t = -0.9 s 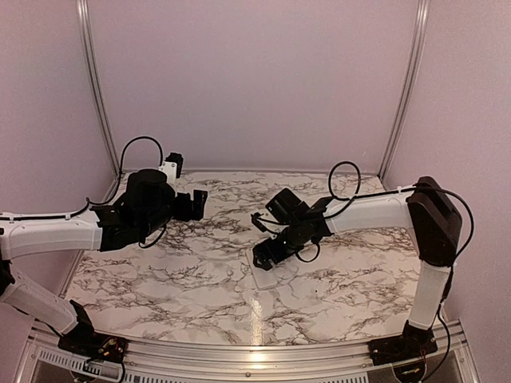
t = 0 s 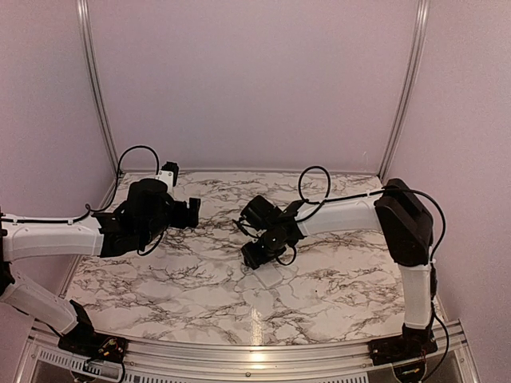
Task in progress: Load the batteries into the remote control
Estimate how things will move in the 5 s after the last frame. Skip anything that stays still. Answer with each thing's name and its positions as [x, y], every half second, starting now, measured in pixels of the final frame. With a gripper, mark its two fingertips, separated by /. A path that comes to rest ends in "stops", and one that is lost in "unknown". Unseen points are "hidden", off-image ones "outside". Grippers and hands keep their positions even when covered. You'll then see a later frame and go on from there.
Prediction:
white remote control: [260, 267] [263, 252] [263, 225] [263, 198] [262, 193] [262, 195] [254, 198] [243, 217] [234, 247] [234, 253] [235, 254]
robot's left gripper: [168, 197]/[200, 201] [184, 198]/[211, 205] [222, 197]/[232, 215] [244, 191]/[244, 209] [263, 192]/[263, 210] [267, 194]/[267, 205] [257, 198]/[267, 202] [236, 217]/[255, 215] [224, 250]/[243, 249] [225, 256]/[244, 255] [225, 256]/[244, 256]
robot's right gripper: [247, 264]/[262, 257] [247, 242]/[261, 236] [255, 192]/[262, 185] [258, 184]/[258, 175] [259, 180]/[256, 170] [259, 182]/[255, 172] [282, 166]/[292, 153] [305, 179]/[331, 174] [308, 197]/[335, 189] stops

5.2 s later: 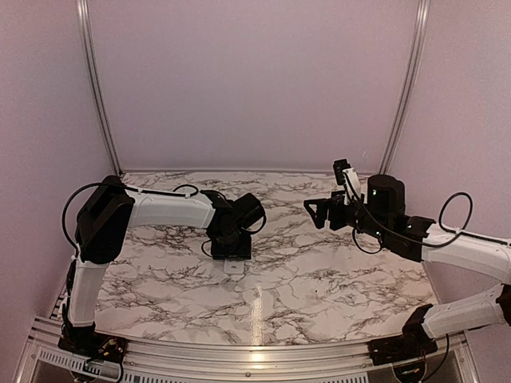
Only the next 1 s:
robot's left gripper: [225, 257]/[244, 257] [222, 253]/[250, 254] [207, 193]/[237, 193]
robot's right gripper: [306, 202]/[332, 195] [301, 203]/[327, 195] [286, 200]/[308, 190]

